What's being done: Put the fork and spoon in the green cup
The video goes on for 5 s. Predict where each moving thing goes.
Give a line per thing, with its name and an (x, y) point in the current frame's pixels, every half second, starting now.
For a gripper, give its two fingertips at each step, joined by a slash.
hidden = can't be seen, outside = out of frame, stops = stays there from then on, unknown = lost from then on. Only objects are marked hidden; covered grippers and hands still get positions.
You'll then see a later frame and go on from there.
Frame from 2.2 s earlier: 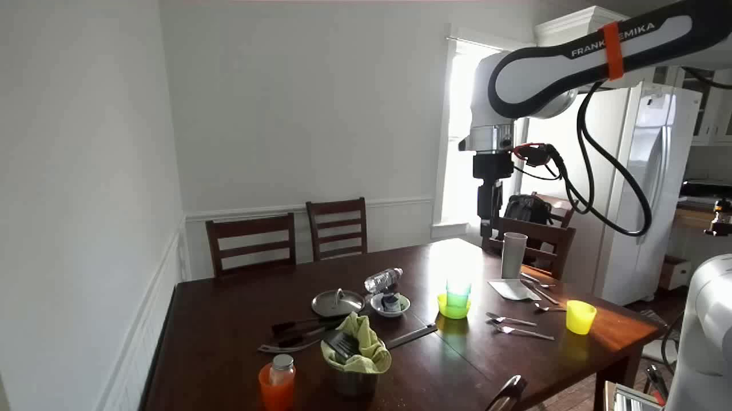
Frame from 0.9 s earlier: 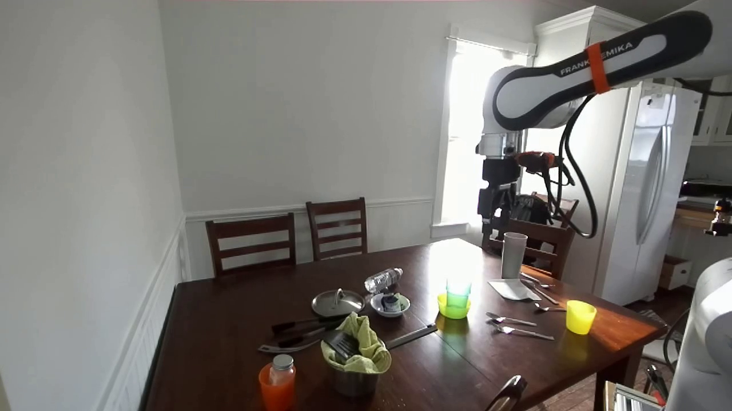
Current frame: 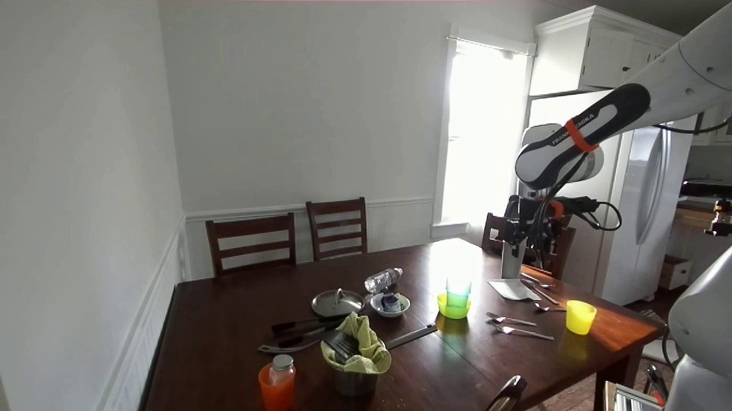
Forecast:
gripper: (545, 251)/(516, 256) (546, 253)/(516, 257) (547, 276)/(517, 281) (539, 294)/(511, 301) (527, 306)/(501, 314) (517, 312)/(492, 322) (513, 315)/(489, 325) (509, 319)/(487, 329) (500, 322)/(490, 327) (498, 320)/(496, 322) (499, 313)/(497, 314)

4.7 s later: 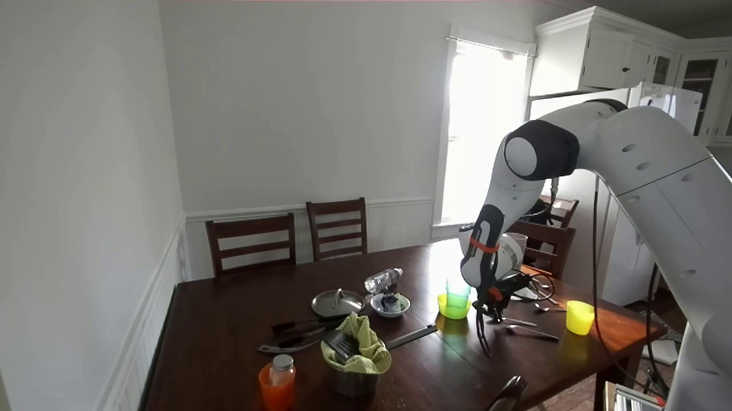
gripper: (499, 319)/(496, 320) (498, 309)/(496, 310) (493, 296)/(491, 297) (499, 300)/(491, 303) (523, 311)/(505, 319) (528, 313)/(509, 323) (525, 314)/(506, 325) (514, 314)/(494, 322) (510, 315)/(492, 325) (509, 316)/(494, 326) (512, 318)/(499, 328)

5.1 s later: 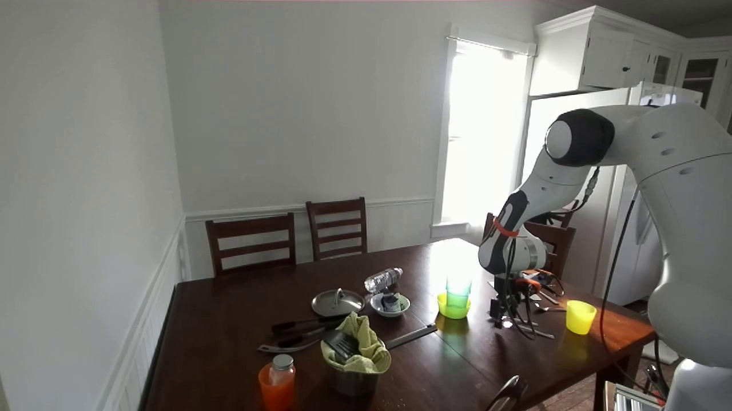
gripper: (512, 317)/(499, 327) (512, 319)/(500, 329) (508, 323)/(502, 330) (507, 324)/(504, 327) (507, 323)/(503, 326) (504, 313)/(501, 317) (498, 292)/(495, 296) (505, 299)/(499, 308) (513, 314)/(507, 327) (510, 321)/(506, 330) (507, 326)/(506, 327)

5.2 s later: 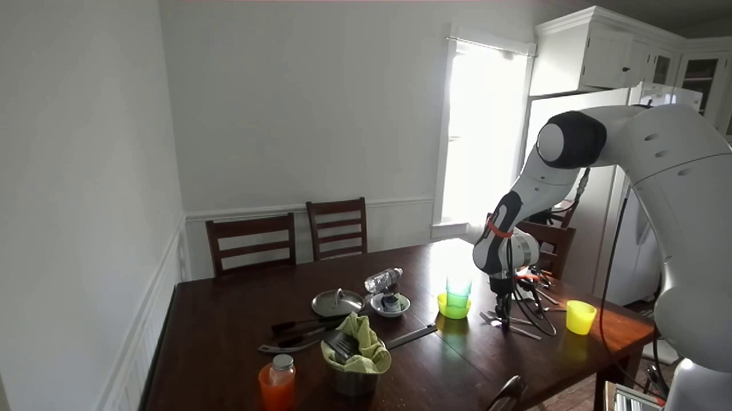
silver fork: (509, 325) (506, 316) (504, 301) (502, 284) (496, 275) (485, 269) (466, 258) (454, 257) (447, 264) (449, 270) (450, 273)
gripper: (506, 325)/(506, 327) (504, 317)/(504, 319) (504, 300)/(503, 302) (501, 282)/(501, 283) (495, 273)/(494, 275) (482, 266)/(481, 267) (466, 254)/(465, 255) (449, 248)/(447, 249) (445, 262)/(444, 263) (449, 269)/(448, 270) (452, 270)/(450, 273)

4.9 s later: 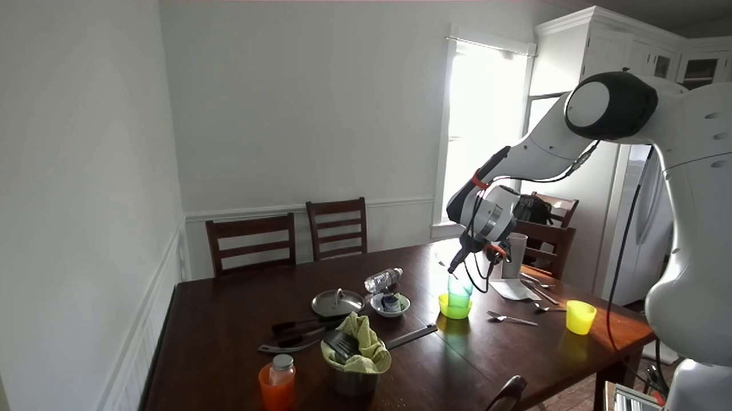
silver fork: (451, 273) (448, 277) (453, 281) (458, 285) stops
gripper: (451, 270)/(450, 272) (456, 268)/(449, 276) (463, 270)/(454, 281) (478, 273)/(467, 283) (476, 273)/(464, 282) (478, 279)/(465, 288) (474, 276)/(459, 283) (465, 275)/(450, 282) (462, 265)/(446, 272) (478, 256)/(463, 264) (504, 259)/(497, 269)

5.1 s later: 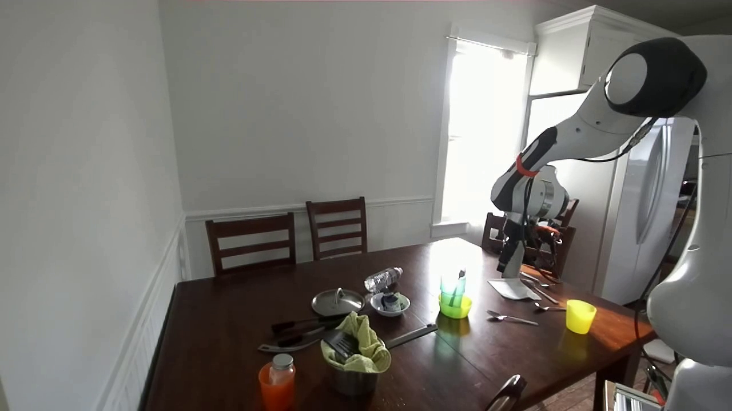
small silver fork: (510, 319) (510, 319) (510, 319) (510, 319) (510, 319) (509, 315) (506, 308) (503, 300) (495, 284) (488, 268) (482, 255)
gripper: (507, 261)/(501, 271) (515, 270)/(512, 281) (520, 283)/(517, 293) (513, 304)/(510, 313) (509, 312)/(507, 320) (505, 318)/(504, 321) (504, 318)/(504, 319) (500, 300)/(500, 301) (494, 275)/(494, 276) (488, 258)/(489, 259) (477, 254)/(477, 255)

